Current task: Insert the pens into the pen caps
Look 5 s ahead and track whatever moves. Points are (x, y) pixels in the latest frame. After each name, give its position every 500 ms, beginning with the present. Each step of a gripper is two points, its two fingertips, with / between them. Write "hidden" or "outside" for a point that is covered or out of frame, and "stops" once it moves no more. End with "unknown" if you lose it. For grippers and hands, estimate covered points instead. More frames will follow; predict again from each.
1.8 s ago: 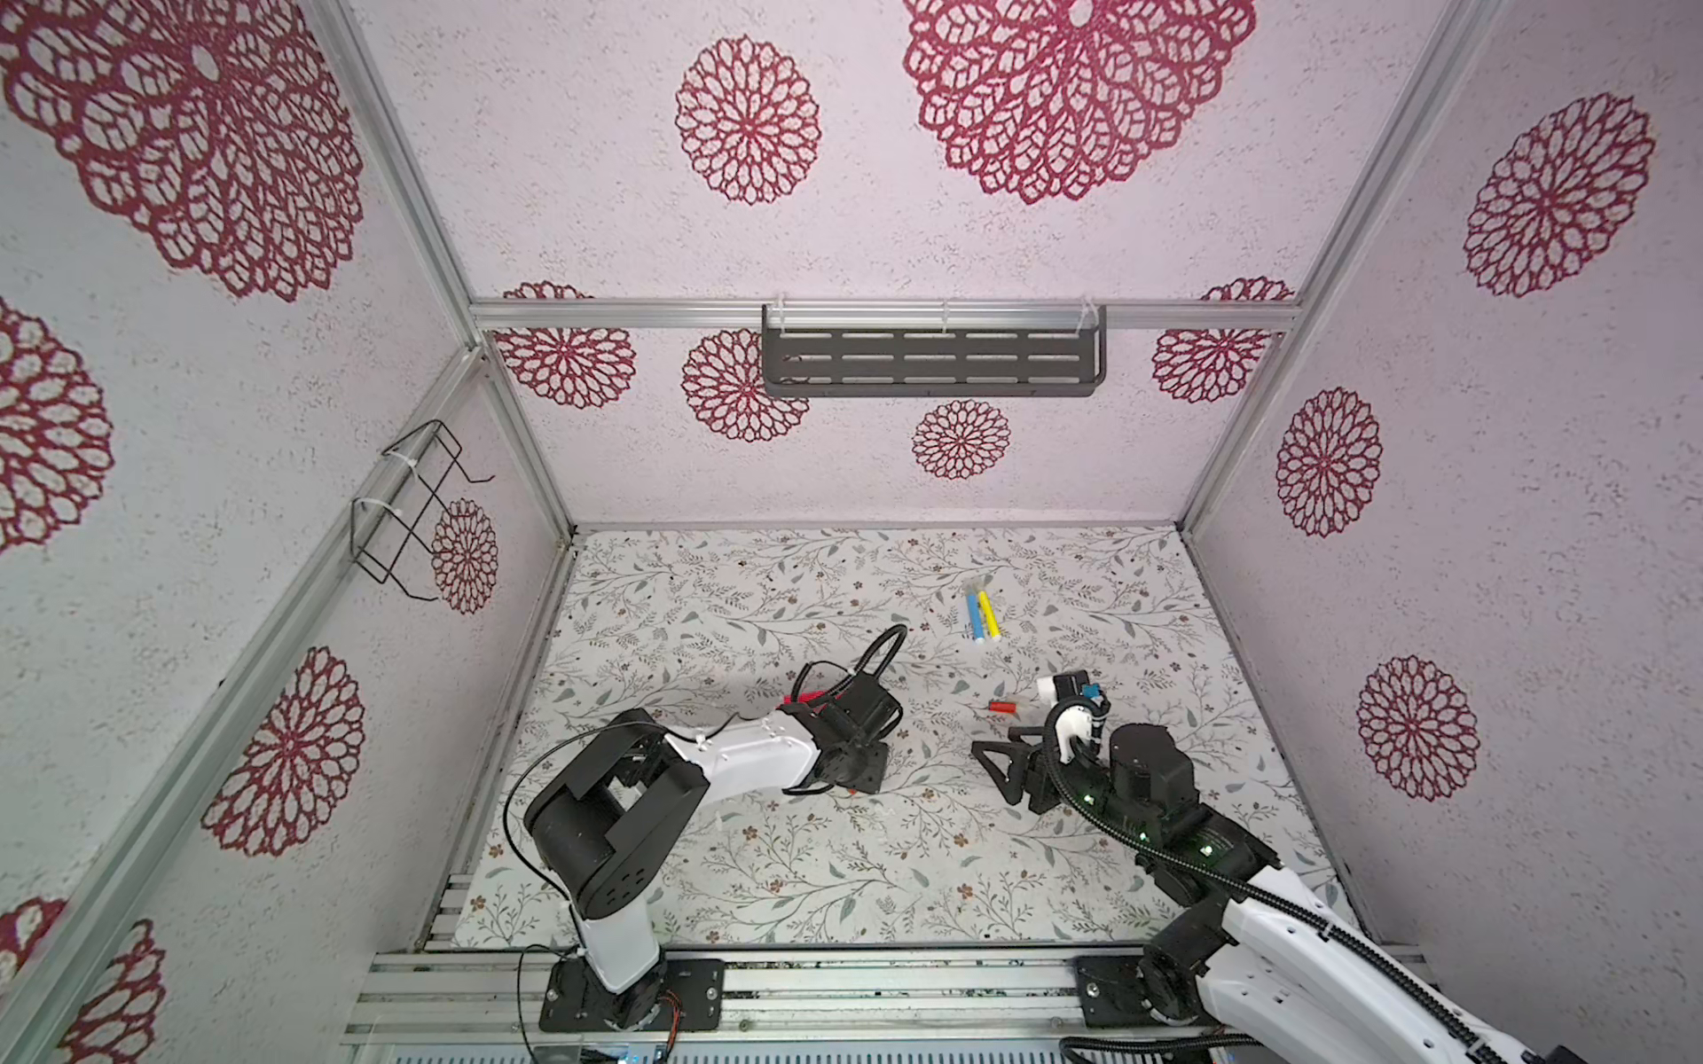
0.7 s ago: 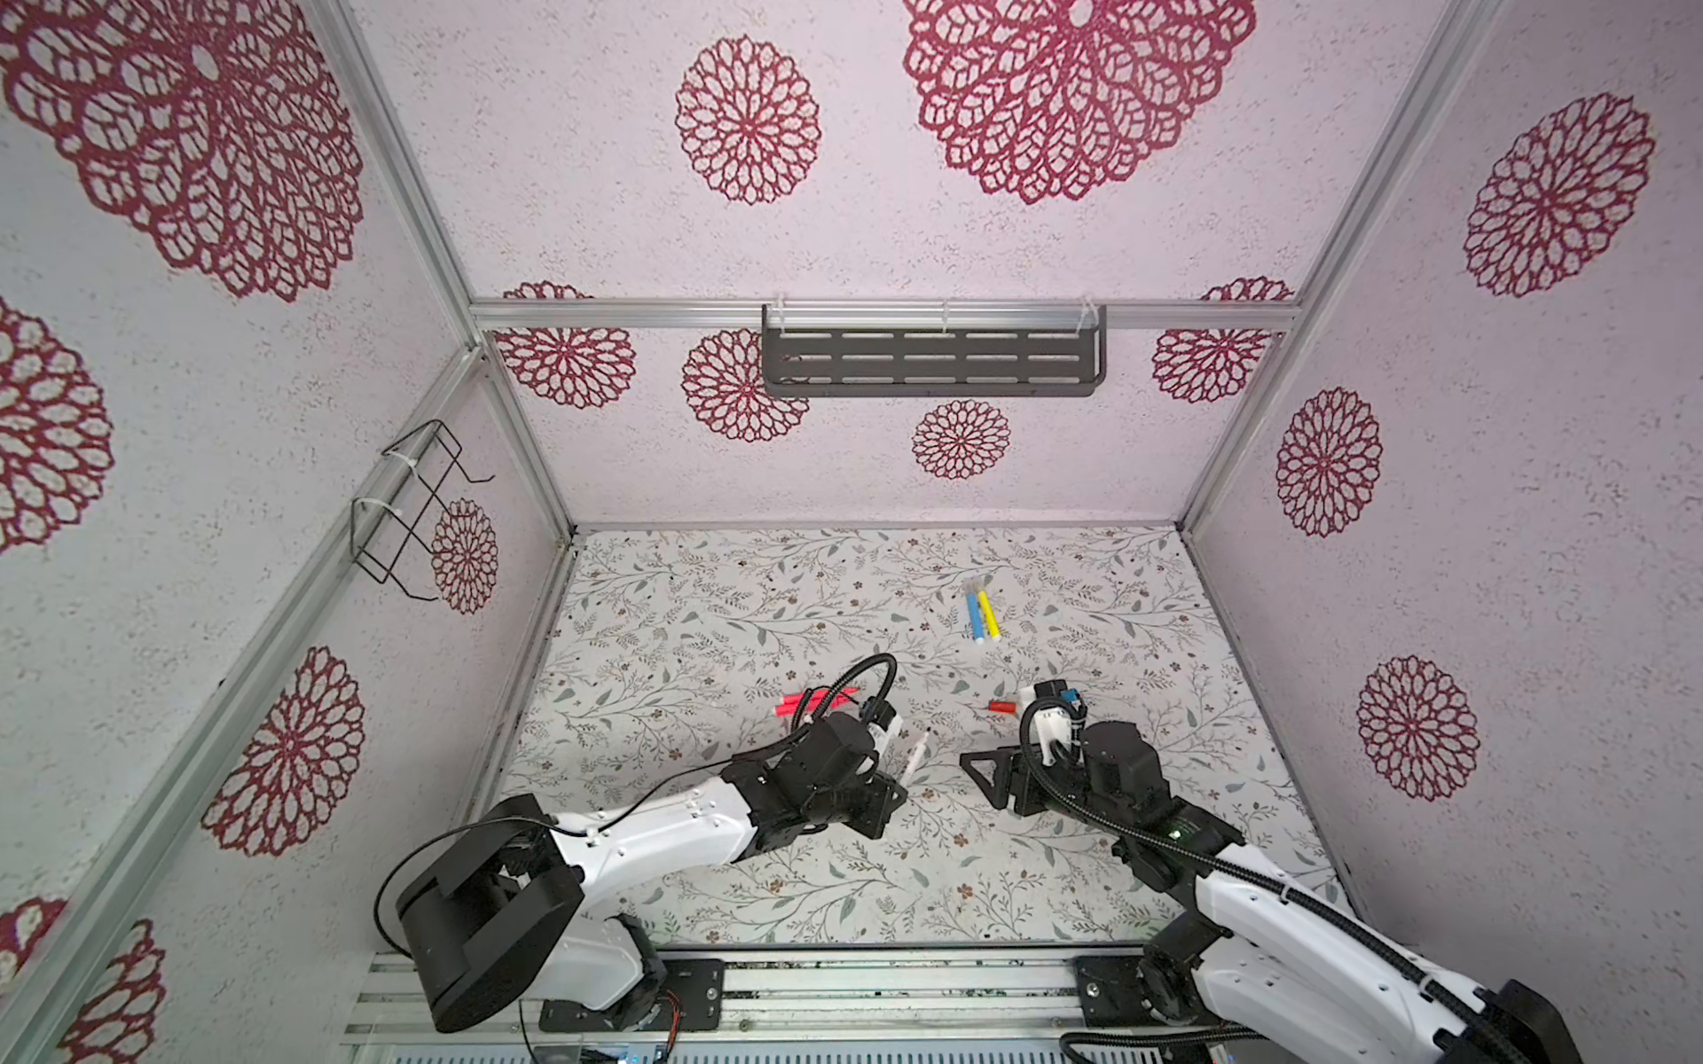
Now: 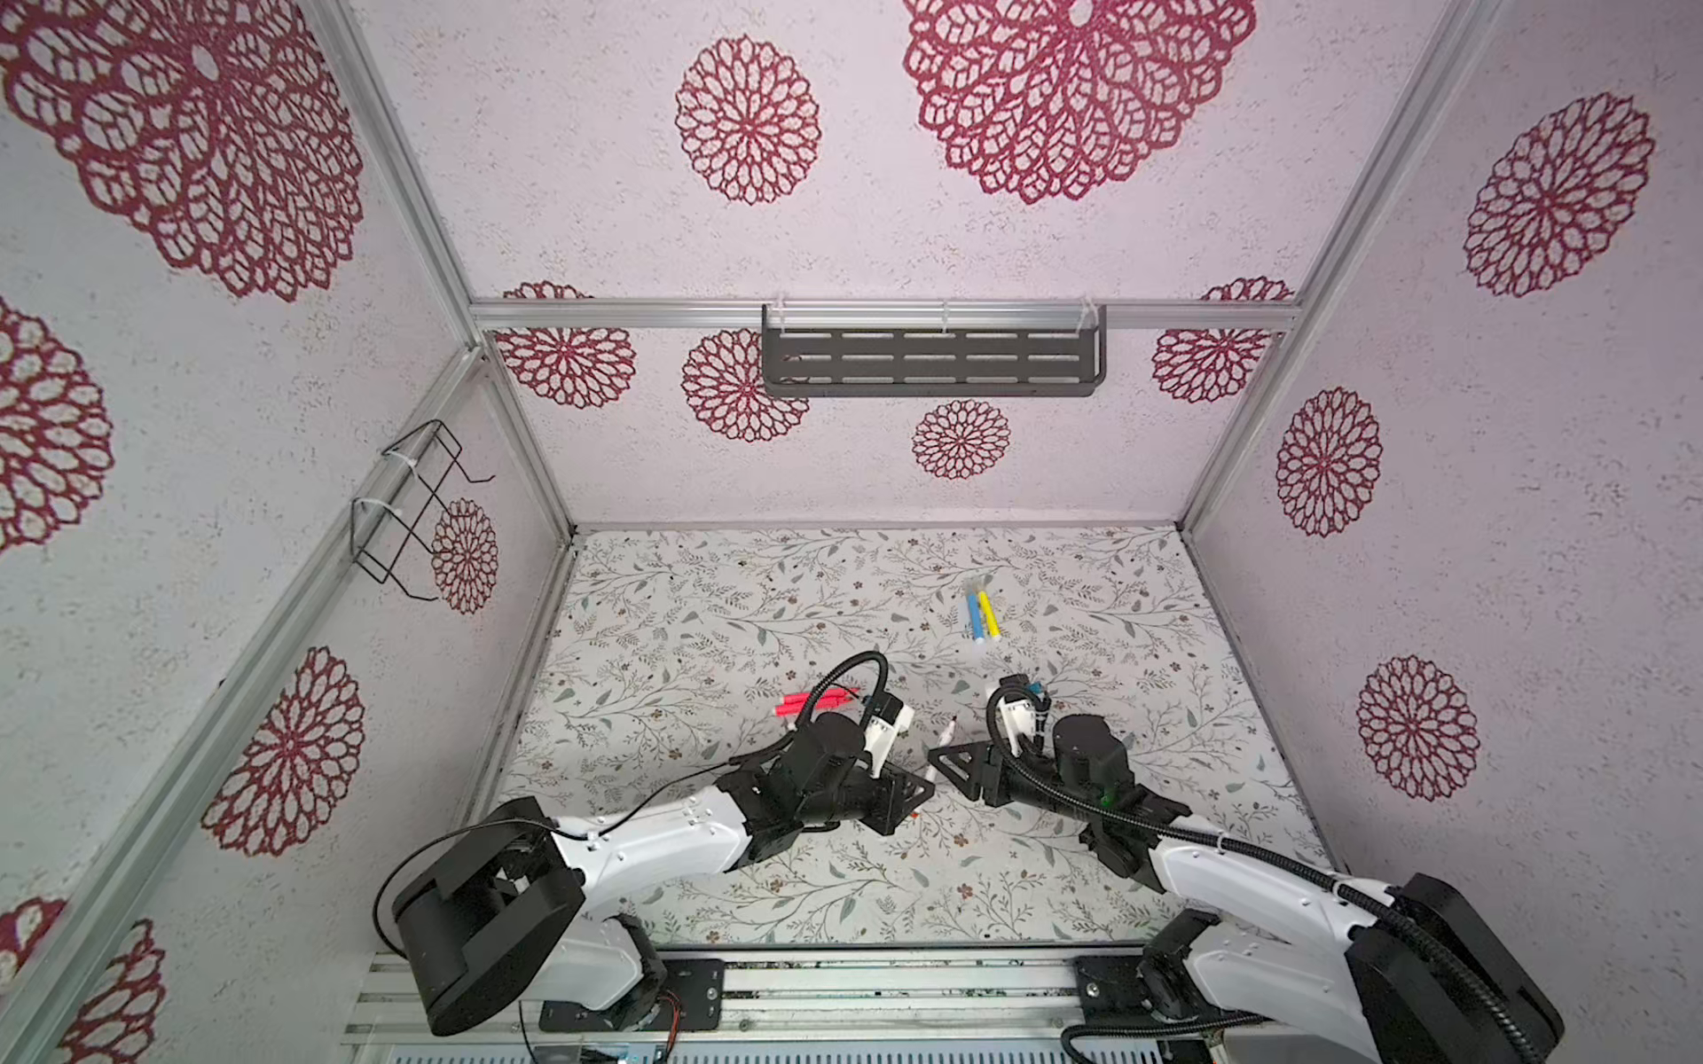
white pen: (937, 753) (931, 750) (931, 746) (928, 743) (926, 742) (928, 742) (924, 738) (908, 733) (894, 730) (882, 729) (873, 731)
robot's left gripper: (923, 787)/(932, 792) (927, 786)/(937, 791) (929, 781)/(945, 789) (929, 778)/(937, 782) (925, 777)/(933, 781) (928, 780)/(936, 784) (929, 778)/(943, 785) (918, 771)/(927, 775) (899, 762)/(909, 766) (892, 760)/(901, 765) (879, 766)/(889, 771)
robot's right gripper: (929, 756)/(946, 753) (927, 748)/(932, 747) (926, 747)/(930, 746) (921, 745)/(926, 743) (922, 745)/(926, 744) (919, 746)/(923, 744) (915, 740)/(919, 739) (906, 740)/(913, 737) (971, 682)/(1008, 690) (975, 685)/(1017, 691) (977, 699)/(1018, 704)

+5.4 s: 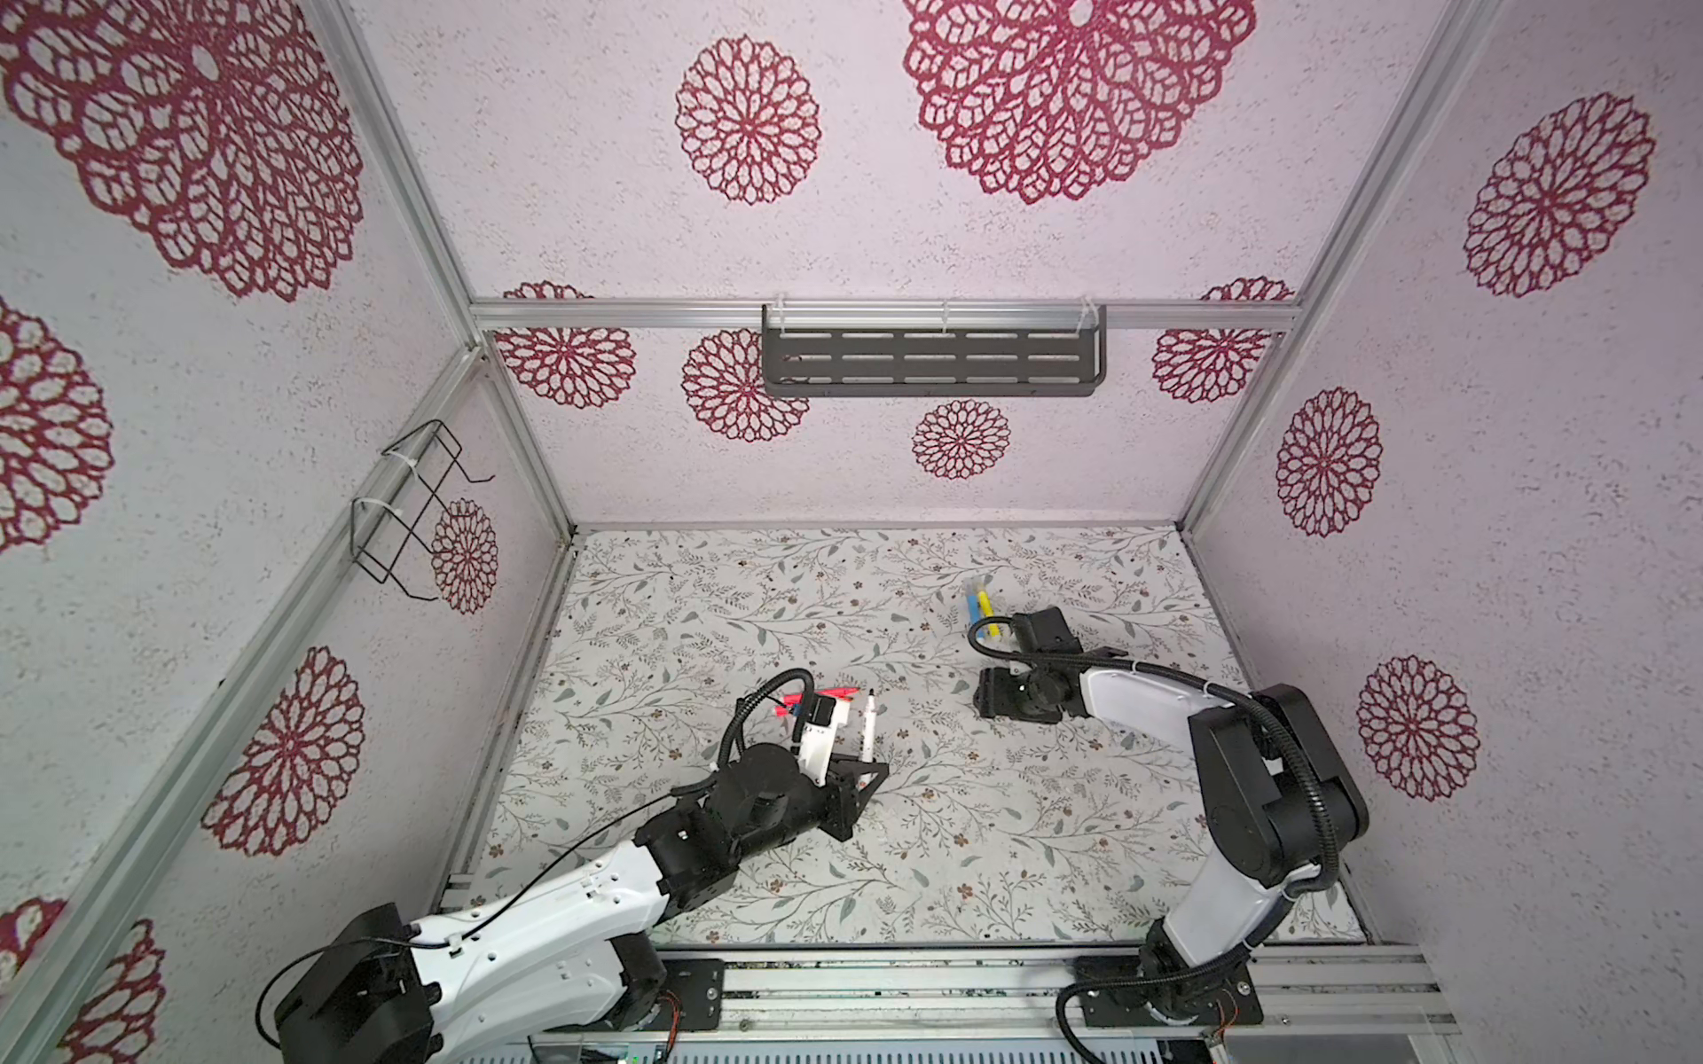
red pen cap: hidden hidden (987, 705) (984, 703) (982, 705) (979, 705) (954, 692) (928, 678) (908, 672) (898, 677) (888, 682)
robot's right gripper: (977, 700)/(1017, 705) (958, 683)/(994, 687) (934, 678)/(968, 679) (969, 669)/(998, 672) (973, 689)/(1001, 692) (970, 693)/(992, 696) (973, 693)/(983, 694) (927, 664)/(935, 664) (901, 652)/(903, 650) (888, 659)/(890, 657) (880, 666)/(881, 664)

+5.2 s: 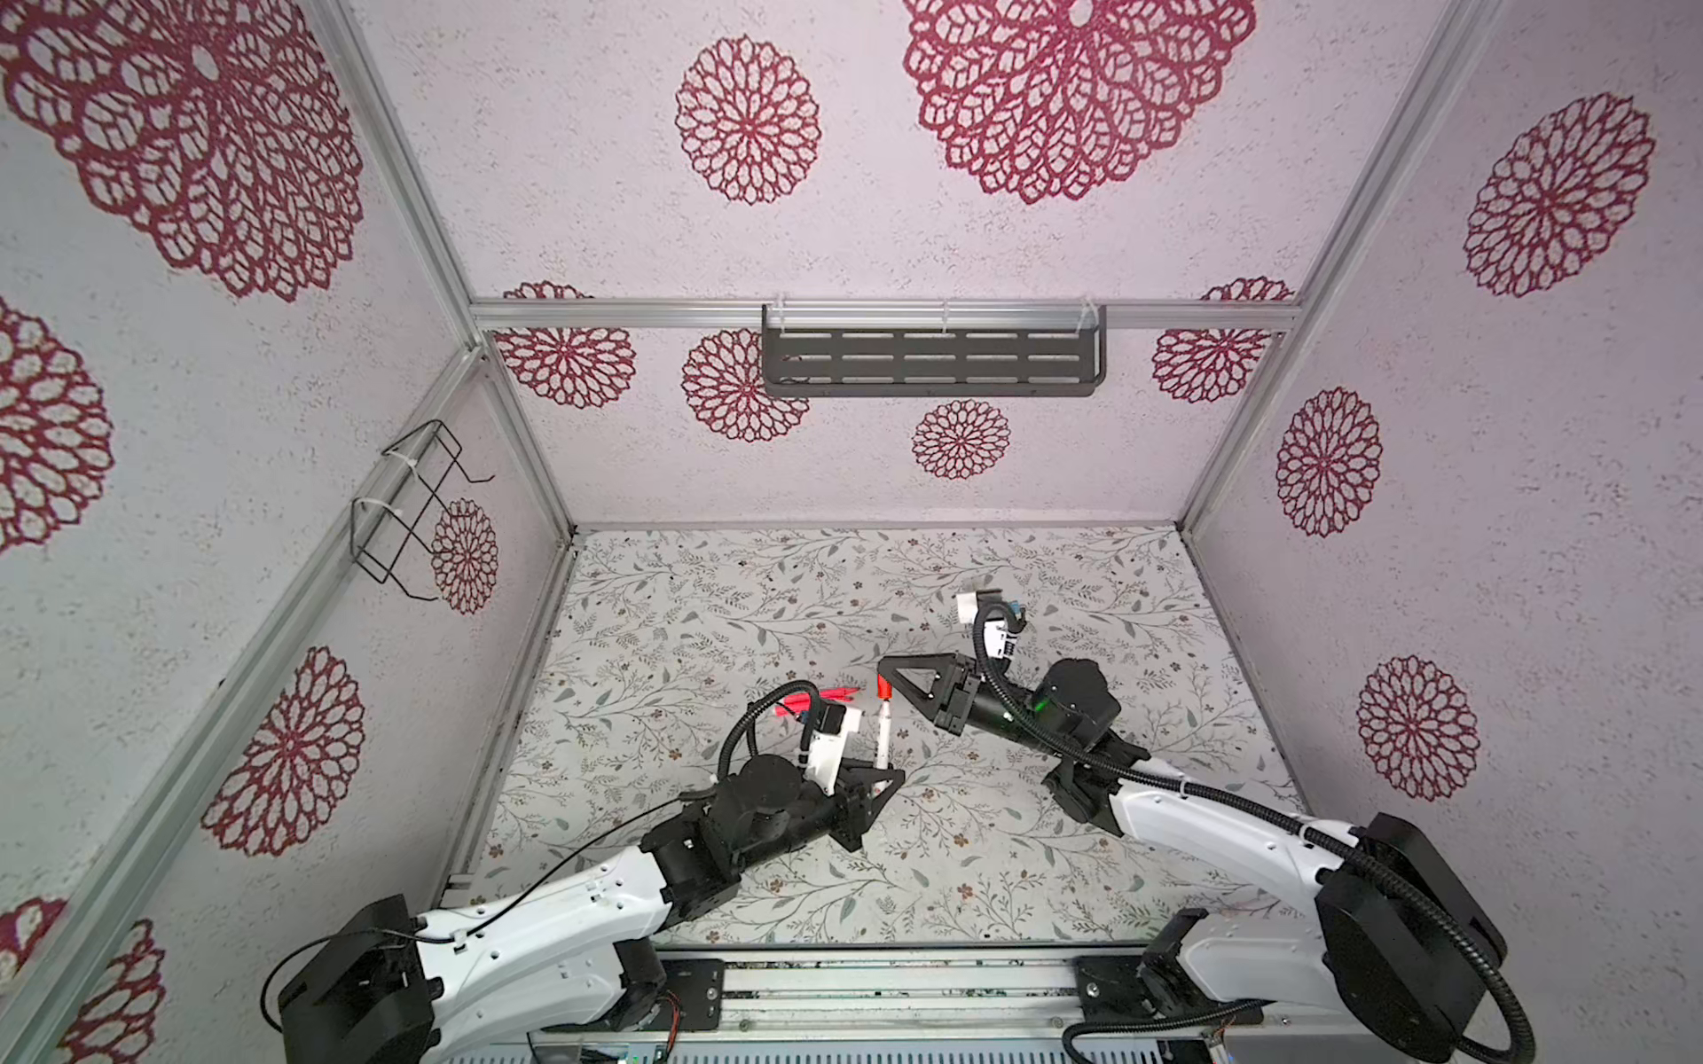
white pen: (881, 737) (881, 737) (879, 734) (876, 735) (869, 735) (865, 731) (868, 733) (870, 737) (867, 742) (862, 751) (855, 767)
red pen cap: (884, 684) (884, 684) (882, 682) (878, 687) (869, 694) (865, 692) (868, 693) (870, 697) (868, 704) (865, 713) (860, 727)
robot's left gripper: (894, 771)/(902, 776) (893, 771)/(902, 776) (893, 770)/(902, 775) (889, 763)/(898, 769) (880, 770)/(889, 775) (878, 759)/(887, 765) (880, 762)/(889, 767) (882, 762)/(891, 768) (882, 762)/(890, 768) (870, 774)/(878, 779) (868, 793)/(874, 798)
robot's right gripper: (879, 666)/(881, 663) (879, 665)/(881, 663) (876, 666)/(878, 664) (870, 672)/(872, 670) (864, 694)/(867, 688) (893, 660)/(908, 649) (860, 653)/(880, 643) (851, 667)/(867, 656) (851, 677)/(856, 673) (848, 695)/(854, 691) (844, 716)/(849, 711)

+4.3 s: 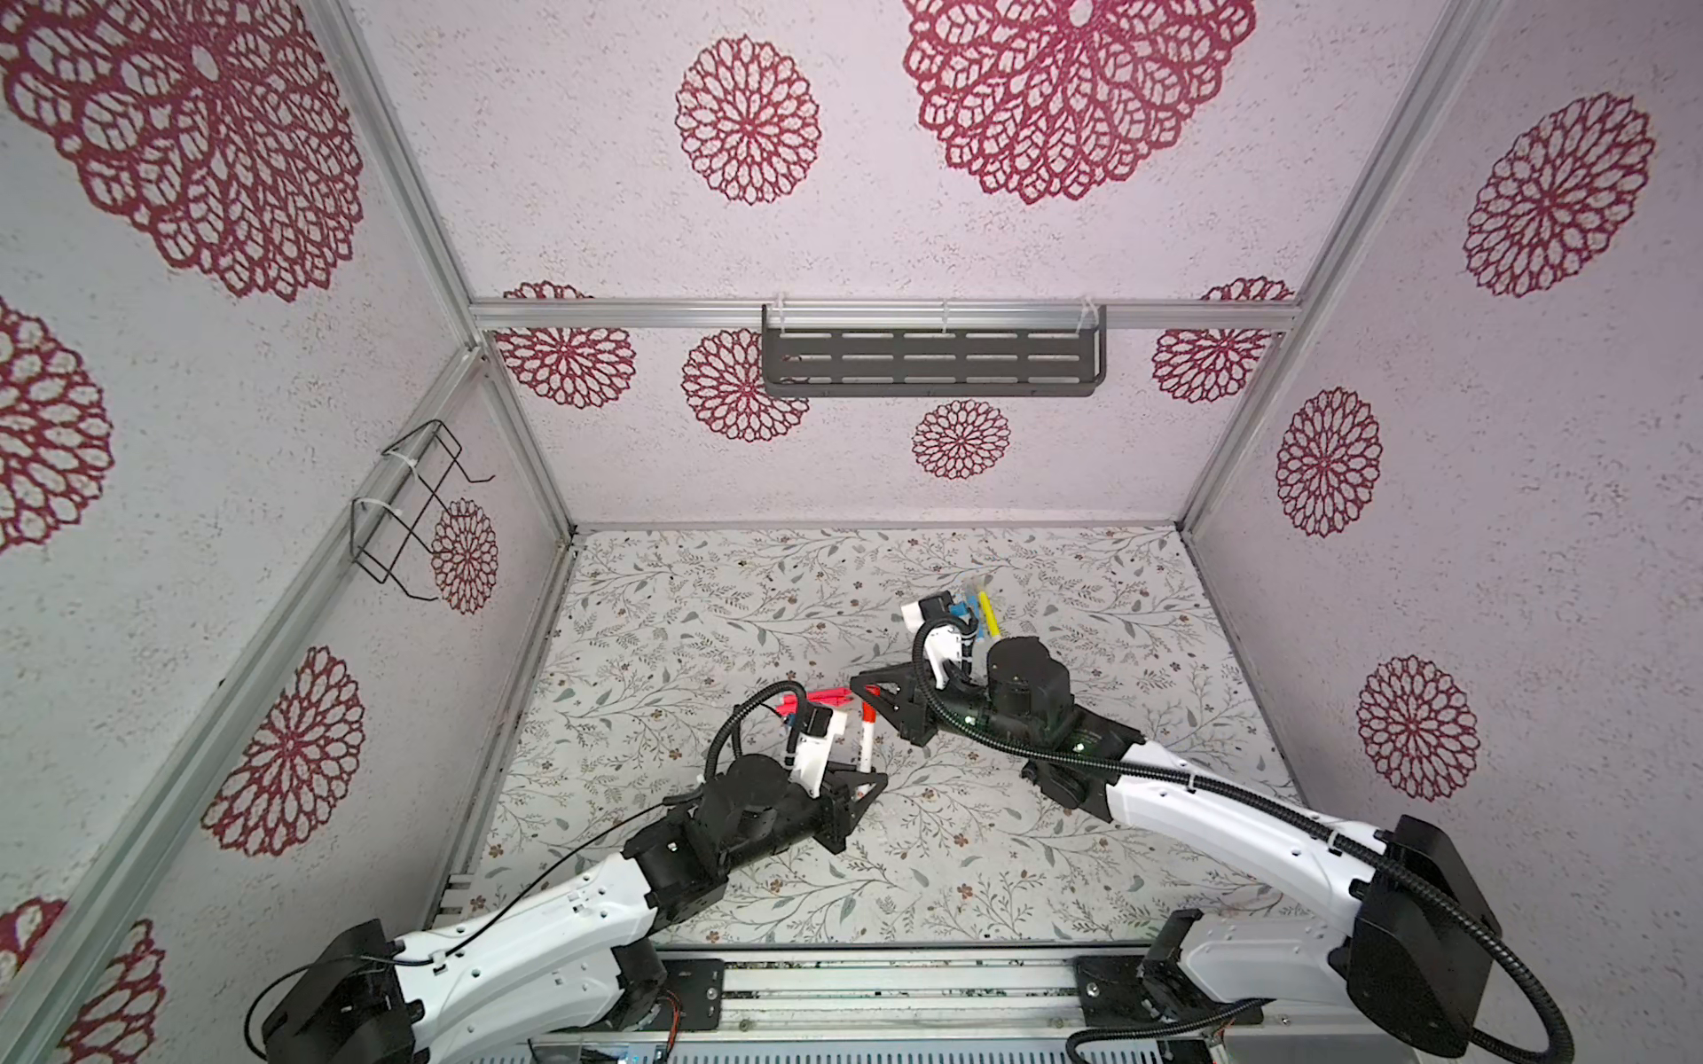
white pen: (865, 745) (858, 760) (853, 743) (855, 710) (861, 707) (880, 689) (923, 656) (918, 635) (948, 630) (966, 624) (971, 622)
red pen cap: (868, 708) (862, 721) (854, 704) (849, 673) (855, 671) (875, 649) (917, 606) (907, 593) hidden hidden hidden
robot's left gripper: (874, 770)/(883, 775) (870, 790)/(877, 795) (863, 771)/(870, 776) (879, 741)/(886, 746) (882, 739)/(890, 745) (884, 737)/(893, 743) (830, 733)/(868, 745) (812, 740)/(850, 750) stops
robot's right gripper: (850, 688)/(856, 684) (843, 714)/(849, 710) (845, 743)/(857, 732) (885, 705)/(902, 682) (856, 721)/(872, 705) (850, 719)/(856, 713) (913, 648)/(923, 646) (913, 628)/(922, 627) (945, 618)/(954, 617) (943, 627)/(969, 623) (922, 614)/(948, 609)

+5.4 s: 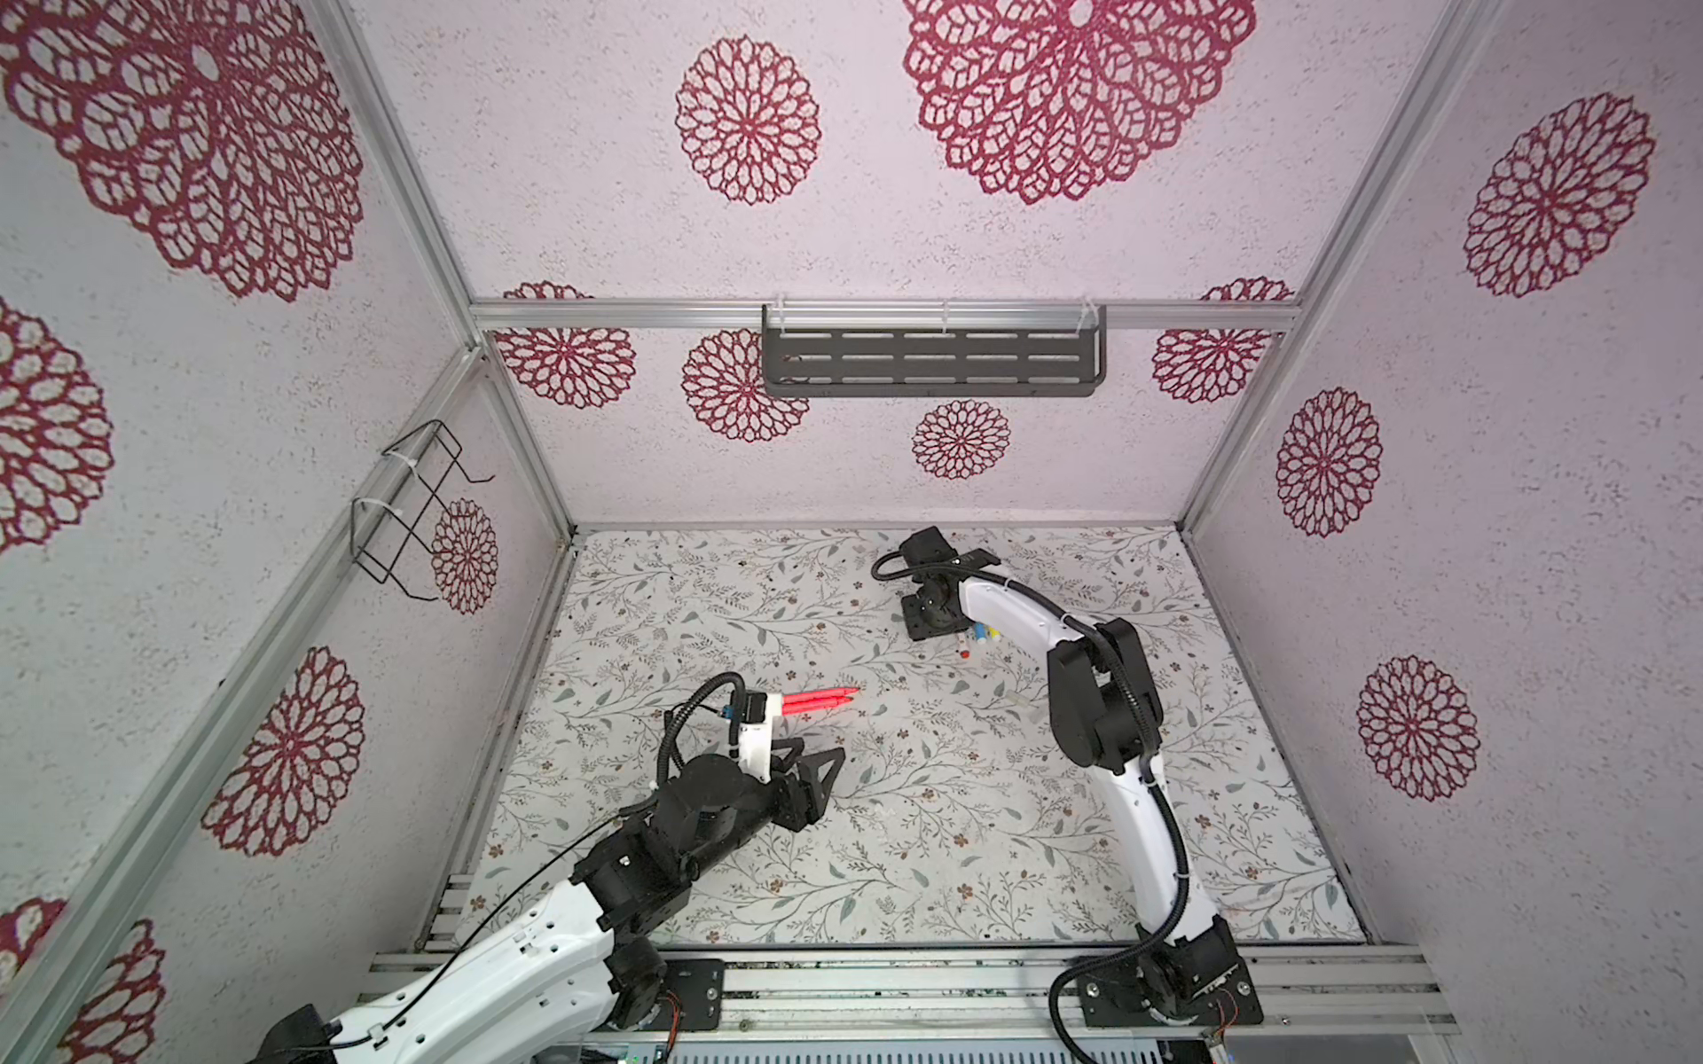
robot's left gripper: (804, 744)/(843, 754) (804, 745)/(843, 754) (803, 744)/(841, 754) (800, 746)/(840, 755) (778, 725)/(818, 723) (768, 696)/(806, 691) (767, 707)/(803, 701) (778, 701)/(813, 696) (807, 721)/(844, 720) (827, 733)/(864, 733) (835, 724)/(864, 728)
robot's right gripper: (917, 625)/(943, 620) (929, 623)/(955, 619) (941, 620)/(968, 617) (924, 612)/(957, 606) (920, 655)/(957, 638) (957, 726)/(994, 707) (963, 732)/(1001, 715) (967, 728)/(1005, 712) (973, 728)/(1011, 712) (981, 736)/(1019, 721) (989, 732)/(1027, 719)

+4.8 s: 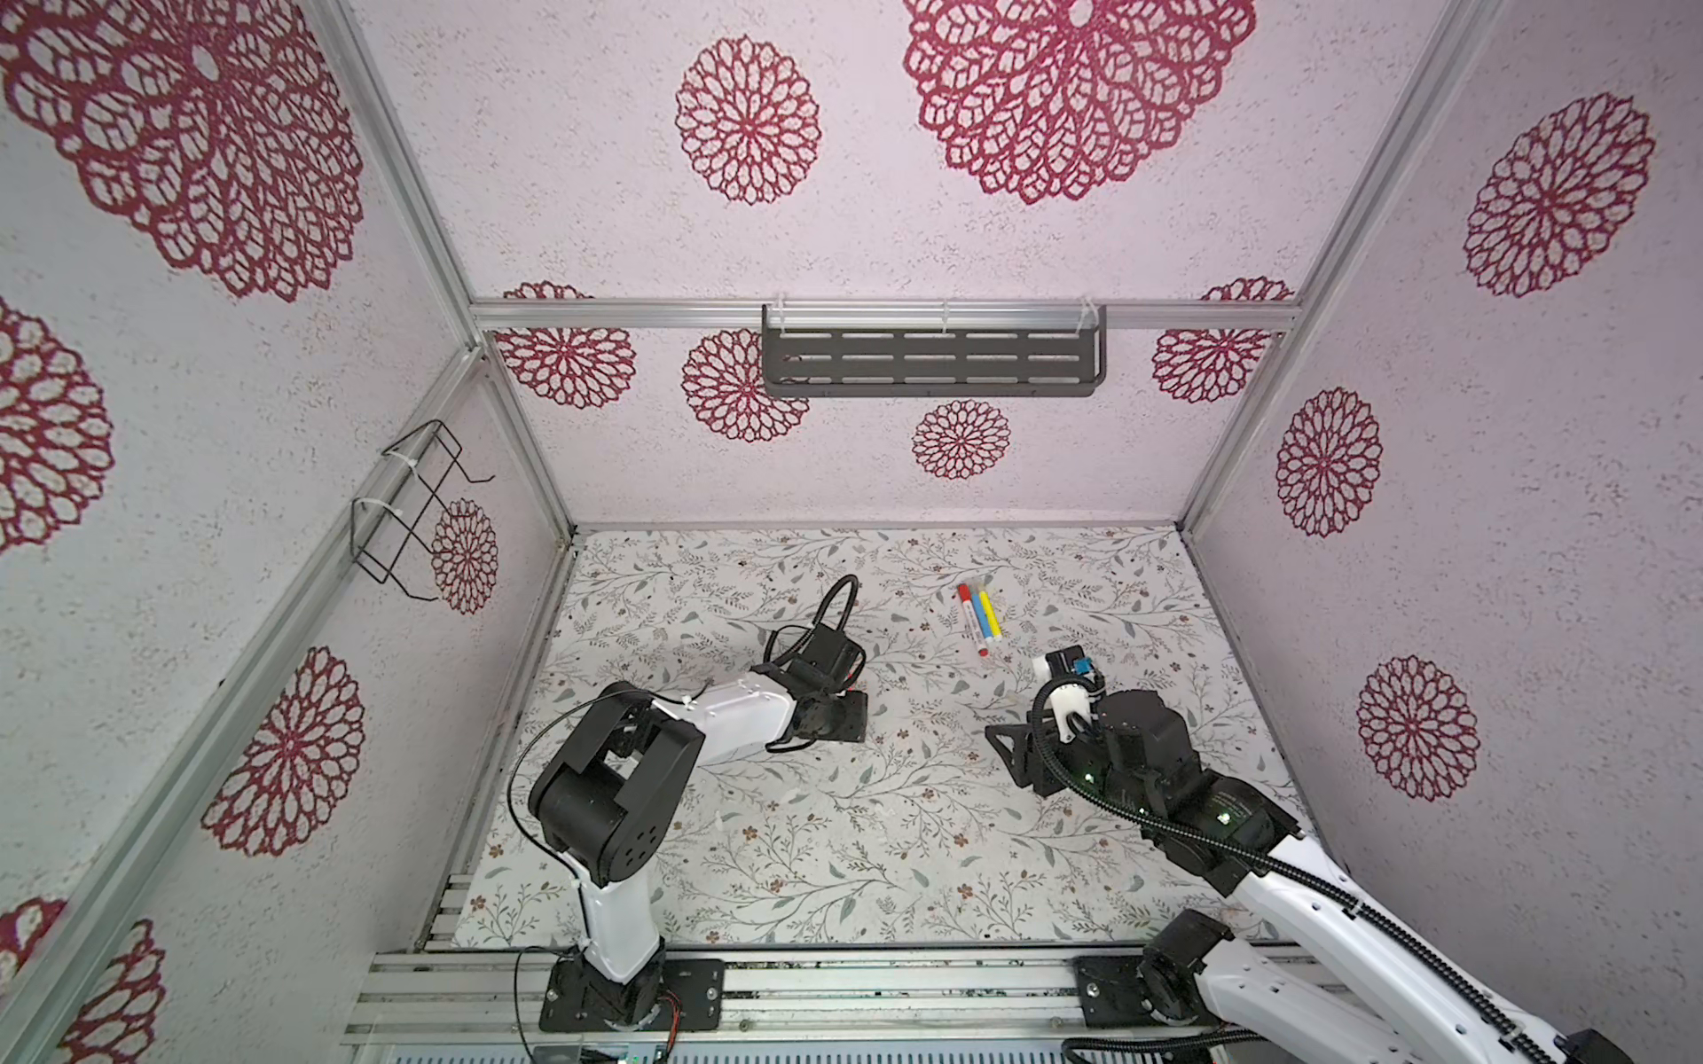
pink pen: hidden hidden (873, 737) (910, 730) (925, 729) (921, 727) (912, 726) (901, 724) (880, 729) (872, 735) (865, 739)
robot's left gripper: (832, 721)/(864, 723) (848, 726)/(861, 729) (860, 758)/(869, 761) (904, 754)/(912, 757) (915, 756)/(922, 760) (908, 751)/(932, 764) (913, 746)/(931, 756) (908, 739)/(916, 743) (884, 748)/(893, 752) (875, 758)/(884, 762) (867, 763)/(876, 767)
robot's right gripper: (986, 733)/(1025, 719) (993, 730)/(1032, 718) (992, 731)/(1035, 720) (937, 738)/(969, 728) (915, 719)/(934, 716) (912, 713)/(918, 712) (898, 720)/(903, 719) (893, 720)/(911, 718) (992, 676)/(1033, 685) (1001, 682)/(1042, 691) (987, 687)/(1025, 695)

